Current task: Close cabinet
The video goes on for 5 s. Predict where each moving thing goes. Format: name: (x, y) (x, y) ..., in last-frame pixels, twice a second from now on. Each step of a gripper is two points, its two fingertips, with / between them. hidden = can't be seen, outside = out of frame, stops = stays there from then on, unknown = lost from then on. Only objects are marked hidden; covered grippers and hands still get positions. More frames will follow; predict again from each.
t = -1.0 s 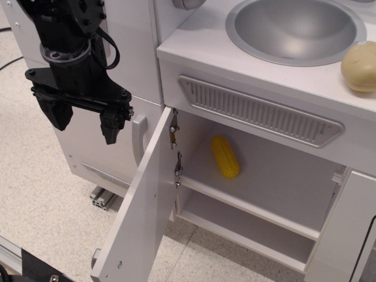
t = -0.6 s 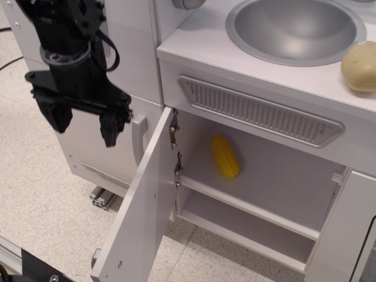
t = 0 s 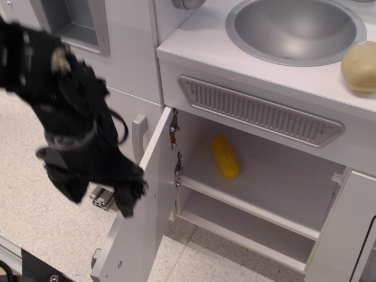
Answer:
white cabinet door with gray handle: (140, 219) (145, 220) (168, 225) (202, 221) (212, 219) (210, 220) (215, 217) (226, 209) (238, 202) (248, 184) (250, 178)
black two-finger gripper: (76, 202)/(128, 216) (109, 237)/(160, 252) (150, 231)/(203, 241) (191, 213)/(245, 218) (171, 203)/(223, 212) (103, 207)/(151, 224) (106, 224)/(151, 242) (153, 229)/(199, 243) (201, 234)/(247, 243) (221, 223)/(266, 229) (207, 230)/(253, 239)

